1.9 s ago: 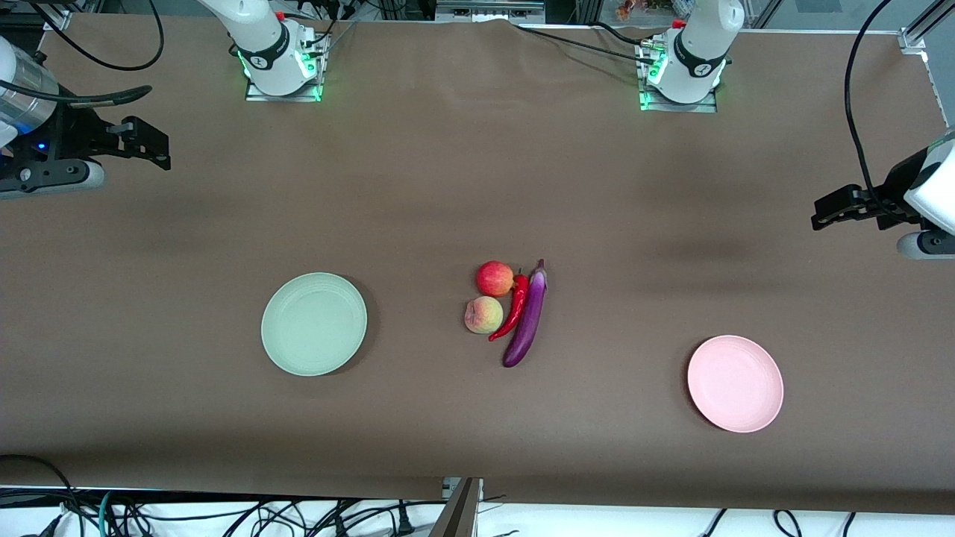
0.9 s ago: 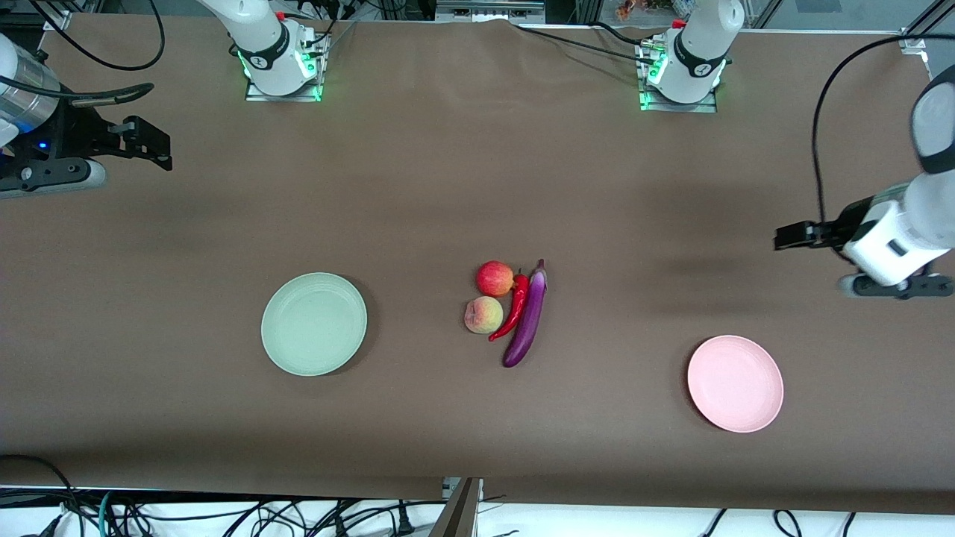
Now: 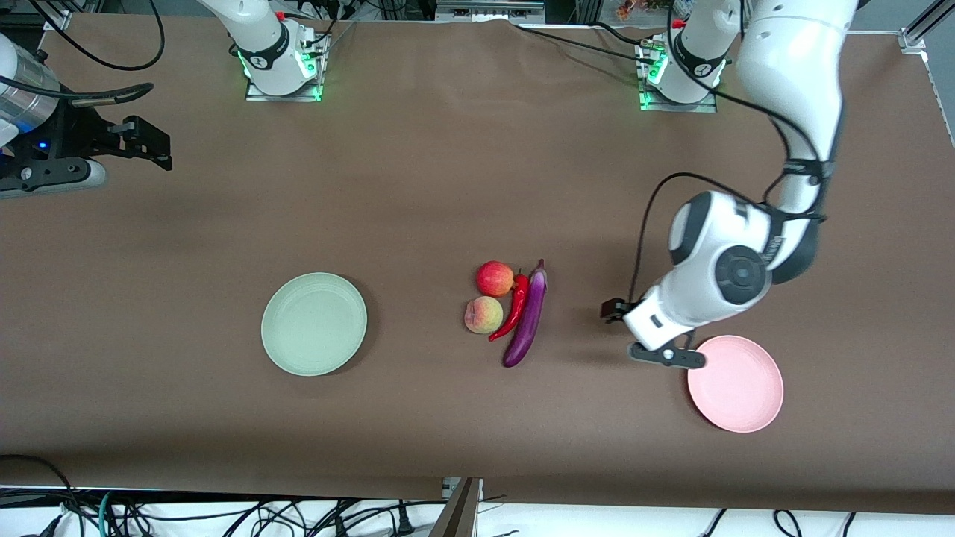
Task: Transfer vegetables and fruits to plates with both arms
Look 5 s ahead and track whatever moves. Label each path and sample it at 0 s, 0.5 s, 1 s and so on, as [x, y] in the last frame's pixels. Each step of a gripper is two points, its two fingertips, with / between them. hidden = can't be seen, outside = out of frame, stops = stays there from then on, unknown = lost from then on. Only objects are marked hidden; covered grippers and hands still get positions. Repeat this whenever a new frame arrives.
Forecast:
purple eggplant: [528, 315] [528, 315] [528, 315] [528, 316] [536, 319] [581, 338] [648, 367] [682, 371] [709, 370] [731, 370] [732, 369]
robot's left gripper: [607, 319]/[651, 326] [560, 326]/[600, 333] [538, 323]/[577, 330] [524, 319]/[563, 327] [527, 324]/[546, 327] [540, 337]/[556, 340] [633, 370]/[650, 370] [730, 383]/[747, 381] [724, 374]/[739, 372] [717, 381]/[748, 377] [687, 388]/[730, 384]
robot's right gripper: [105, 173]/[167, 165] [105, 173]/[168, 165] [107, 177]/[170, 169] [110, 183]/[173, 174] [156, 208]/[216, 196] [200, 239]/[252, 228] [271, 230]/[319, 226] [439, 224]/[482, 234] [472, 243]/[509, 254] [472, 259]/[509, 269] [473, 267]/[510, 277]

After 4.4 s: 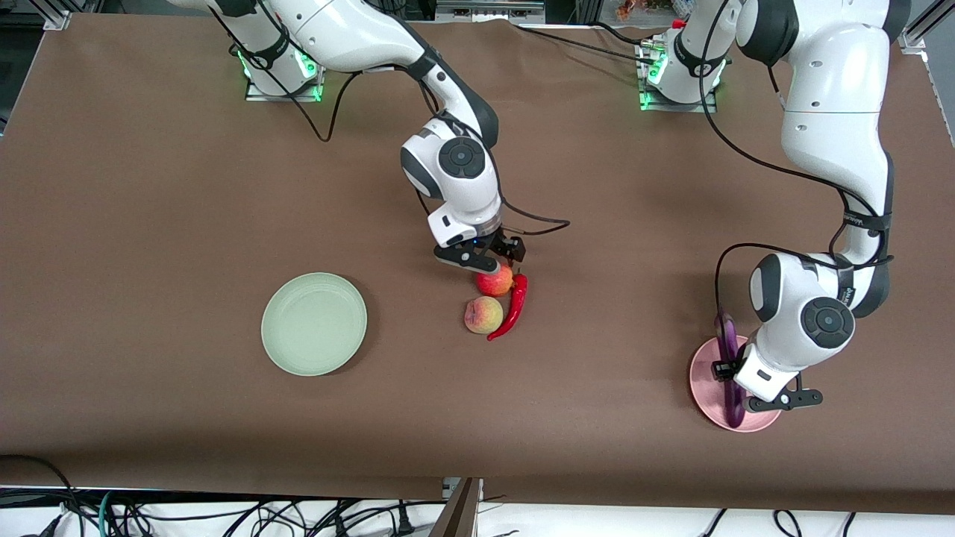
red apple: [495, 279] [495, 279] [494, 278] [487, 276] [480, 274] [401, 292] [310, 315] hidden hidden [303, 289] [303, 289]
red chili pepper: [513, 307] [513, 307] [513, 307] [513, 307] [513, 307] [514, 308] [516, 310] [516, 311] [516, 311] [534, 315] [620, 346]
robot's left gripper: [719, 378]/[744, 374] [698, 389]/[741, 384] [633, 376]/[676, 375] [603, 364]/[644, 366] [580, 353]/[621, 357] [533, 323]/[572, 331] [517, 307]/[554, 317] [512, 295]/[550, 306] [510, 285]/[546, 296] [515, 300]/[532, 305] [584, 345]/[595, 347]
robot's right gripper: [472, 254]/[509, 264] [473, 266]/[509, 277] [474, 269]/[509, 279] [476, 273]/[506, 281] [474, 270]/[506, 278] [401, 277]/[437, 281] [270, 318]/[307, 314] [276, 318]/[319, 314] [367, 289]/[408, 296] [406, 295]/[444, 308] [423, 294]/[460, 308]

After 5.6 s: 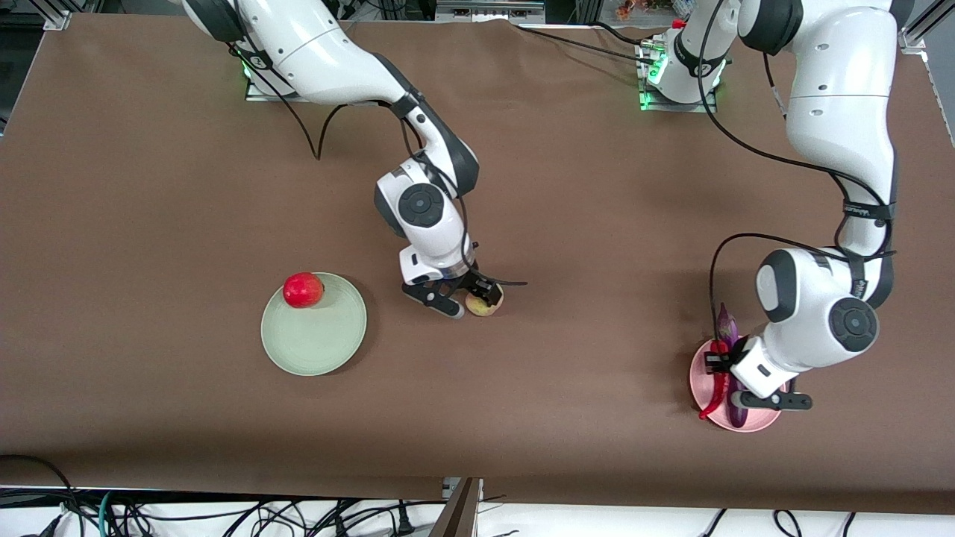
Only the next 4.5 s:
yellow-pink peach: [483, 298] [483, 300] [483, 300] [483, 300] [458, 303] [387, 315] [344, 318] stops
robot's left gripper: [708, 370]/[720, 371] [710, 368]/[735, 369] [720, 384]/[763, 385] [756, 374]/[804, 374] [825, 294]/[890, 296] [828, 240]/[891, 241] [819, 232]/[880, 230] stops
robot's right gripper: [455, 287]/[489, 303] [465, 286]/[498, 302] [467, 289]/[500, 305] [472, 291]/[505, 305] [457, 302]/[486, 312] [356, 314]/[390, 319] [311, 317]/[348, 319] [300, 319]/[344, 319] [231, 253]/[286, 252] [136, 168]/[195, 162]

